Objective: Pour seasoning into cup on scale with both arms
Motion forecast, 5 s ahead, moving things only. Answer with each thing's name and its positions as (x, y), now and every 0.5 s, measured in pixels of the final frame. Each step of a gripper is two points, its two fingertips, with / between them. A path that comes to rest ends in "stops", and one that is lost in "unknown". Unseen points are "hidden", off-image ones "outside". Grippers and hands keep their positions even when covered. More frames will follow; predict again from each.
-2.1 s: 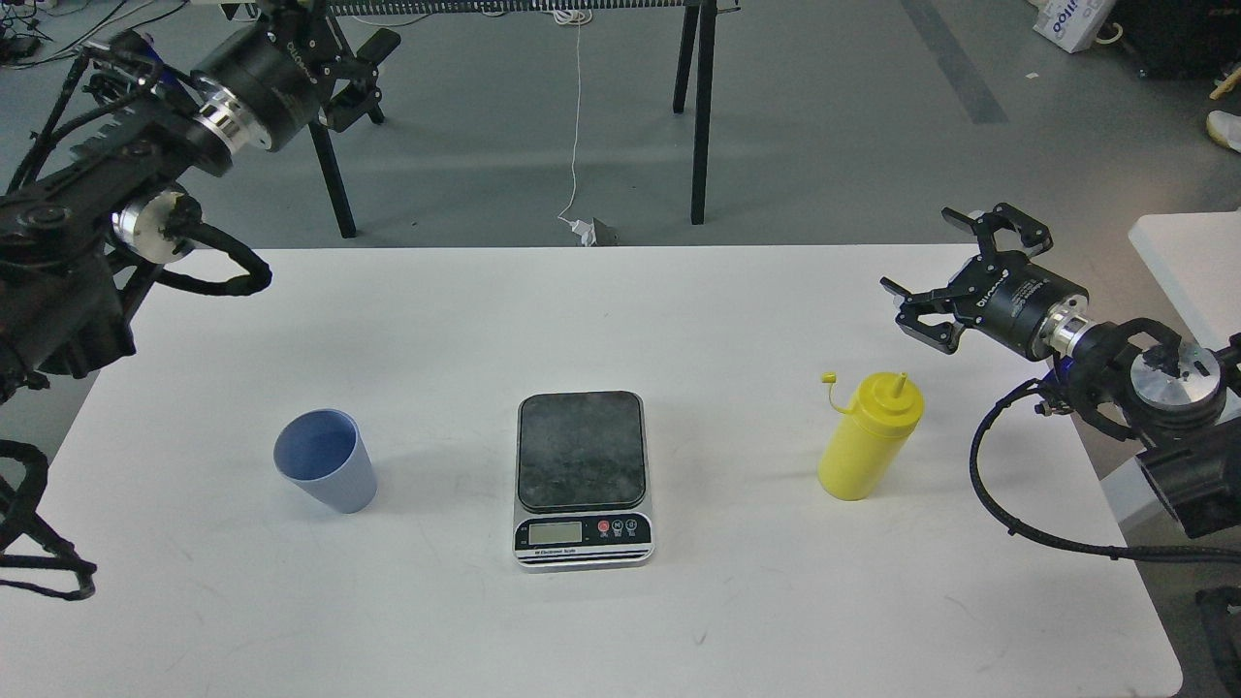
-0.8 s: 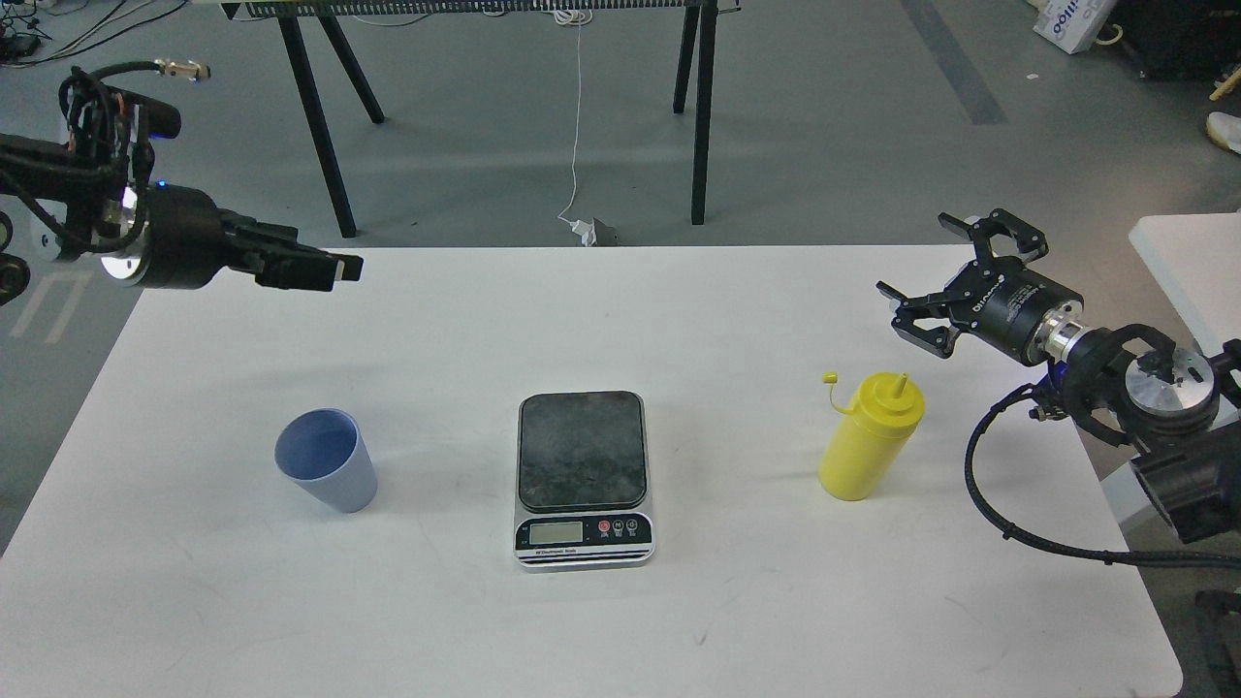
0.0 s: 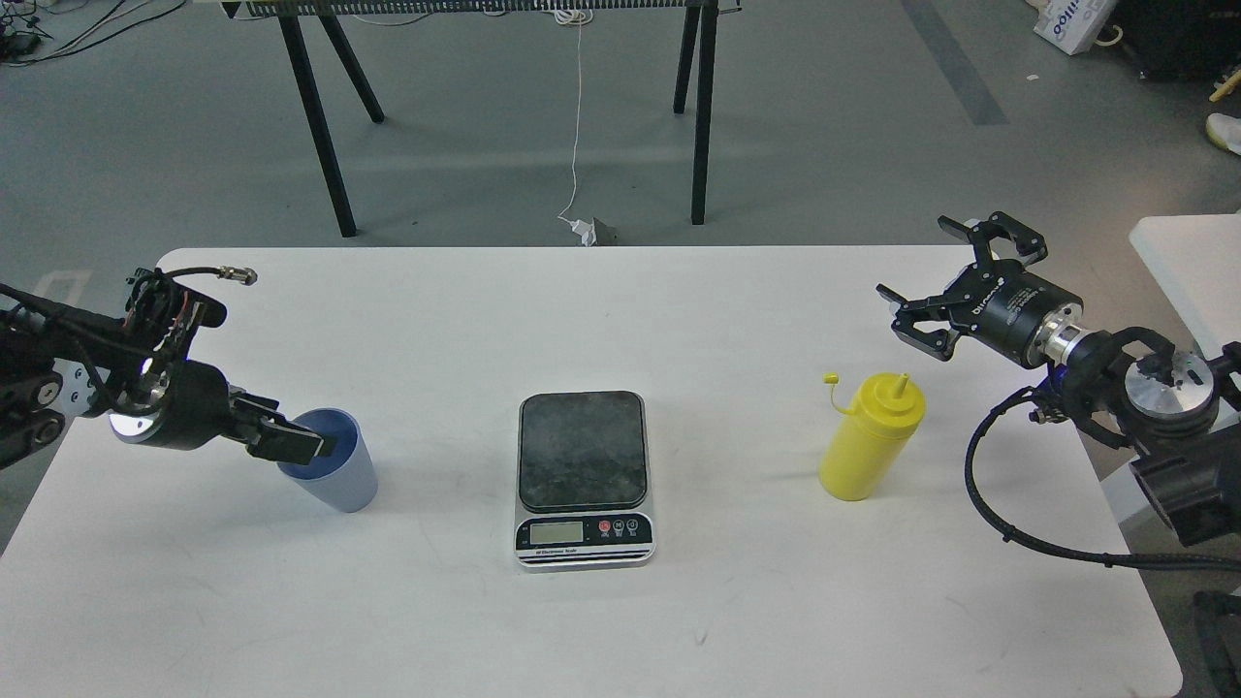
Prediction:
blue plastic cup: (326, 459) (326, 459) (339, 456) (521, 353) (575, 390) (569, 424) (577, 433) stops
robot's left gripper: (331, 444)/(279, 411) (324, 440)/(322, 439) (320, 431)/(320, 431) (506, 292)/(506, 292) (560, 378)/(559, 377) (557, 402)/(551, 396) (583, 417)/(545, 385) (574, 170)/(533, 191) (393, 18)/(391, 93) (405, 51)/(402, 123) (404, 58)/(400, 128)
robot's right gripper: (941, 220)/(883, 280) (949, 223)/(891, 284) (950, 227)/(892, 287) (947, 227)/(889, 287) (961, 218)/(901, 277) (962, 219)/(902, 277) (960, 221)/(900, 280) (1005, 175)/(941, 240) (1114, 294)/(1038, 340) (1033, 460)/(968, 496) (955, 446)/(894, 483)

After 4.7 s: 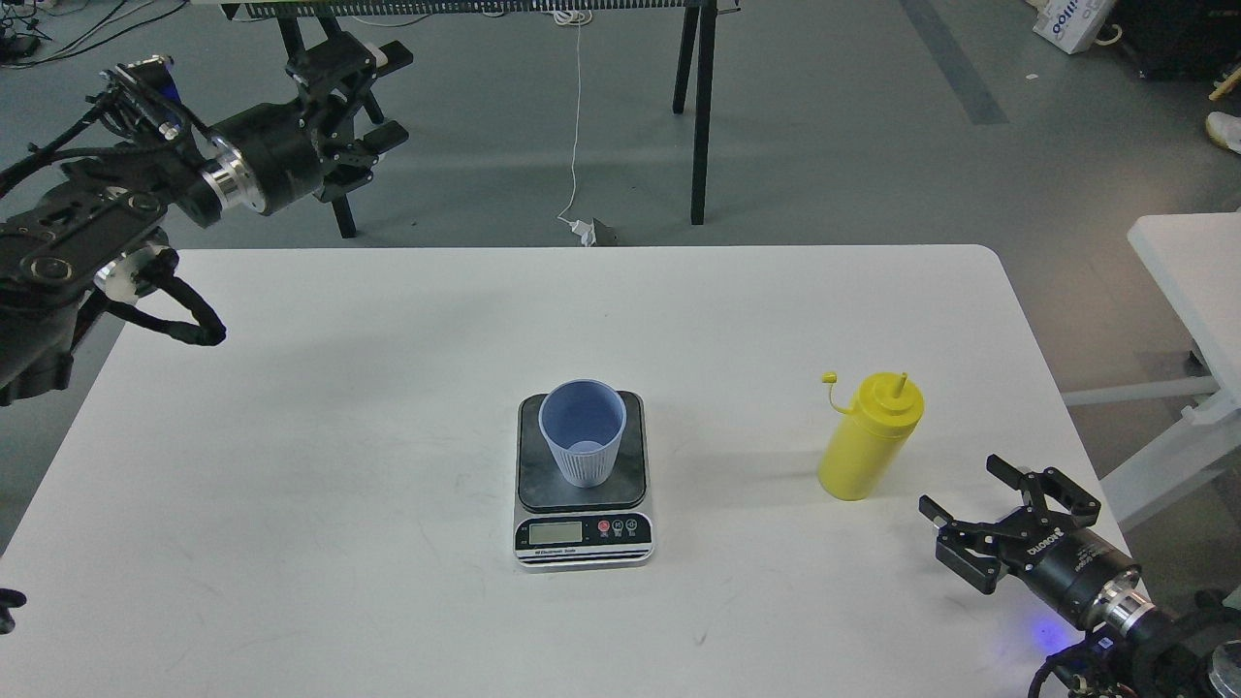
yellow squeeze bottle: (871, 436) (871, 436) (871, 435) (874, 427) (772, 245) (654, 147) (568, 185) (561, 245) (636, 221) (768, 141) (885, 221)
robot's left gripper: (402, 54)/(398, 125) (400, 57)/(396, 128) (397, 64)/(392, 135) (389, 70)/(385, 140) (365, 61)/(369, 135) (310, 52)/(338, 131) (282, 38)/(314, 118) (284, 43)/(316, 122) (286, 43)/(318, 123) (282, 43)/(313, 122) (286, 33)/(316, 114)
robot's right gripper: (987, 457)/(924, 492) (927, 449)/(867, 485) (889, 438)/(832, 476) (846, 443)/(845, 443) (863, 148)/(863, 149) (647, 65)/(648, 66) (537, 141)/(538, 141) (538, 196)/(540, 196) (548, 211)/(550, 211) outside (887, 247)/(885, 249)

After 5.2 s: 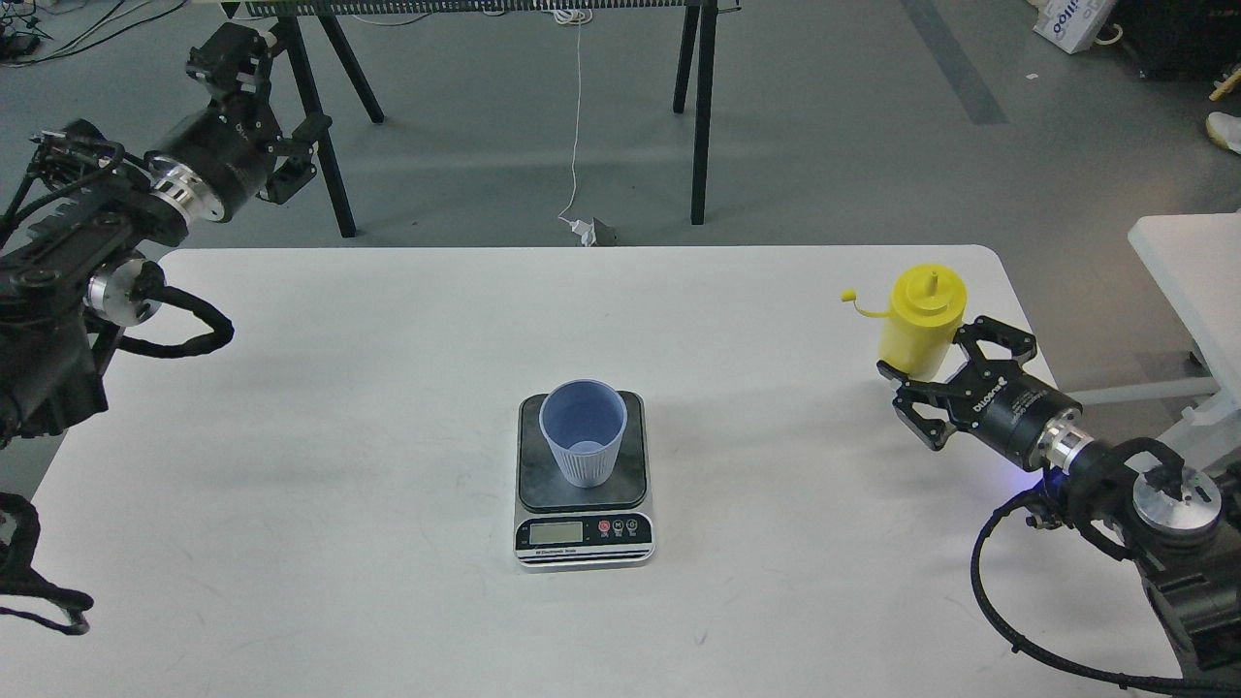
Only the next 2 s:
yellow squeeze bottle: (921, 322) (956, 432) (966, 438) stops
robot's left gripper: (289, 34)/(319, 114) (294, 37)/(323, 117) (293, 39)/(322, 119) (298, 49)/(326, 128) (281, 63)/(312, 141)
robot's right gripper: (905, 348)/(904, 349) (949, 440)/(921, 460) (974, 433)/(914, 476) (1100, 370)/(1029, 423) (1094, 120)/(1015, 189)

